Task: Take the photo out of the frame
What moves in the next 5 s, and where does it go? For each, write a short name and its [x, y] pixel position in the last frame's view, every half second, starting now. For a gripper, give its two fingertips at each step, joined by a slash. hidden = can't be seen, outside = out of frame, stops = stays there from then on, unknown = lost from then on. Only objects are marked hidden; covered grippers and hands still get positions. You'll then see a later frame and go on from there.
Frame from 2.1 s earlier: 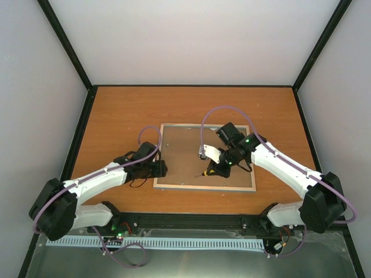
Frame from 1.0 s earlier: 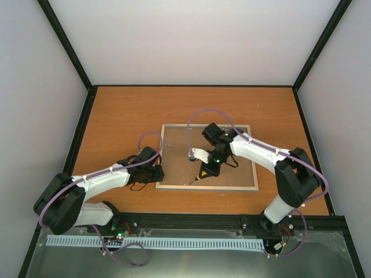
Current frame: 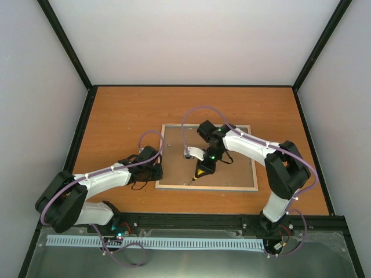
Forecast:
yellow and black screwdriver: [197, 175] [194, 174] [191, 170] [192, 172] [193, 173] [191, 166] [198, 150] [196, 157] [193, 163] [193, 168] [213, 165]
robot's left gripper: [158, 174]/[161, 174] [158, 174]/[161, 174] [157, 174]/[161, 174] [157, 175]/[160, 175] [157, 175]/[160, 175] [157, 175]/[160, 174] [156, 175]/[159, 175] [156, 175]/[159, 175] [156, 175]/[159, 175] [154, 173]/[158, 173] [173, 157]/[183, 160]
robot's right gripper: [196, 176]/[196, 175] [193, 174]/[193, 173] [190, 170]/[190, 169] [193, 174]/[193, 173] [192, 175]/[192, 173] [188, 164]/[189, 163] [196, 152]/[197, 151] [190, 172]/[190, 170] [187, 172]/[187, 171] [192, 164]/[193, 163] [245, 131]/[246, 130]

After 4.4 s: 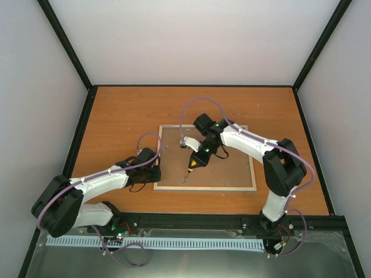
wooden picture frame: [204, 157] [200, 158] [197, 158] [191, 159] [184, 160] [184, 160] [185, 163] [186, 166] [187, 165] [193, 158] [194, 159]
yellow and black screwdriver: [191, 168] [210, 165] [230, 163] [242, 164] [235, 149] [231, 127] [231, 130] [233, 136] [235, 138] [239, 151] [227, 148]
robot's left gripper: [155, 175]/[158, 174] [165, 150]/[176, 151] [174, 191]/[186, 195] [153, 178]/[167, 173] [146, 165]/[160, 159] [149, 185]/[162, 176] [148, 181]/[160, 172] [140, 193]/[153, 184] [144, 193]/[157, 183] [149, 158]/[162, 150] [154, 147]/[167, 141]
robot's right gripper: [190, 167]/[191, 165] [236, 131]/[237, 130] [259, 143]/[260, 142] [239, 164]/[240, 163] [237, 146]/[237, 145] [227, 122]/[228, 121] [227, 129]/[228, 128] [230, 135]/[230, 133] [231, 138]/[232, 136] [238, 150]/[239, 148] [235, 156]/[236, 154]

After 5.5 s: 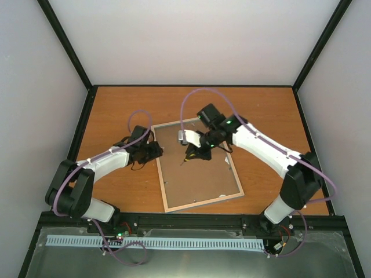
wooden picture frame: [194, 162] [194, 162] [195, 161] [196, 161] [197, 159] [195, 153] [192, 148] [191, 147] [191, 149] [198, 155] [202, 158]
yellow and black screwdriver: [189, 158] [174, 170] [173, 171] [173, 171] [176, 160] [189, 150] [217, 149] [239, 150] [231, 165] [217, 181] [196, 184]
robot's left gripper: [153, 155]/[162, 151] [157, 163]/[163, 159] [159, 163]/[162, 161] [159, 163]/[162, 161] [160, 160]/[163, 158] [160, 154]/[163, 153] [147, 136]/[158, 132] [149, 138]/[161, 134] [156, 130]/[167, 126] [183, 122]/[192, 120] [192, 125]/[200, 124]
robot's right gripper: [187, 157]/[187, 155] [172, 170]/[171, 169] [170, 172]/[170, 171] [171, 173]/[171, 171] [172, 161]/[173, 159] [183, 148]/[184, 146] [225, 141]/[226, 140] [239, 147]/[240, 145] [227, 164]/[228, 162] [213, 182]/[213, 180] [196, 186]/[196, 184]

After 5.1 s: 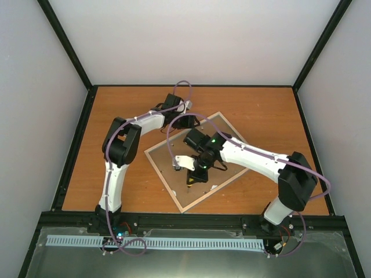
wooden picture frame: [202, 159] [202, 159] [202, 159] [203, 159] [208, 159] [211, 162] stops
yellow and black screwdriver: [190, 183] [202, 165] [211, 157] [211, 157] [209, 158] [195, 153] [182, 149] [177, 150] [176, 151] [175, 149] [187, 138]
robot's left gripper: [192, 126]/[200, 125] [159, 118]/[171, 116] [147, 156]/[157, 151] [148, 159]/[155, 155] [154, 154]/[157, 153] [160, 147]/[163, 146] [162, 147]/[164, 146] stops
robot's right gripper: [188, 183]/[188, 181] [195, 167]/[195, 165] [210, 155]/[211, 153] [210, 156]/[210, 154] [208, 156]/[209, 154] [194, 154]/[194, 153] [179, 147]/[180, 146] [174, 151]/[174, 150] [173, 152]/[174, 151] [173, 149]/[174, 148] [184, 139]/[186, 138]

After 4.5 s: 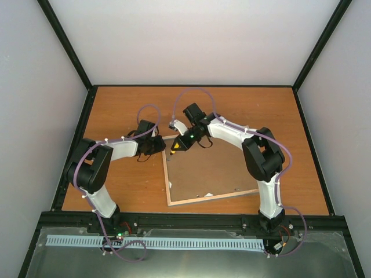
yellow and black screwdriver: [174, 149] [188, 137] [202, 147] [208, 156] [208, 156] [208, 158] [209, 164] [206, 171] [203, 176] [200, 178] [200, 177]
robot's left gripper: [163, 147]/[165, 146] [163, 146]/[166, 145] [158, 136]/[169, 133] [158, 174]/[169, 172] [161, 183]/[170, 181] [162, 180]/[167, 179] [161, 170]/[164, 170] [159, 168]/[168, 168] [162, 170]/[169, 170] [159, 171]/[169, 170] [159, 176]/[167, 175]
robot's right gripper: [173, 149]/[174, 148] [186, 137]/[187, 136] [201, 145]/[202, 144] [207, 154]/[208, 153] [207, 155]/[207, 153] [207, 156]/[208, 155] [209, 160]/[209, 158] [205, 171]/[205, 169] [200, 176]/[201, 174] [198, 178]/[198, 176] [198, 178]/[198, 176]

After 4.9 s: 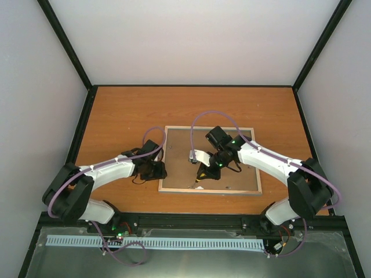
wooden picture frame: [210, 160] [211, 159] [211, 159] [211, 159] [207, 156] [205, 155] [205, 155] [202, 156] [196, 156] stops
yellow and black screwdriver: [200, 177] [198, 178] [195, 177] [196, 171] [207, 158] [246, 145] [260, 149] [256, 158] [247, 170] [246, 166] [242, 156]
robot's left gripper: [158, 176]/[167, 175] [161, 175]/[166, 175] [162, 175]/[166, 175] [163, 175]/[166, 174] [159, 172]/[162, 171] [156, 154]/[168, 153] [176, 186]/[184, 188] [168, 198]/[180, 200] [154, 187]/[167, 184] [149, 182]/[161, 175] [147, 186]/[157, 176]
robot's right gripper: [198, 177]/[198, 176] [197, 179]/[197, 177] [193, 178]/[193, 176] [194, 173]/[194, 171] [201, 158]/[201, 156] [245, 140]/[246, 138] [257, 147]/[259, 146] [255, 152]/[256, 150] [244, 168]/[245, 166] [243, 164]/[244, 163] [239, 153]/[240, 152]

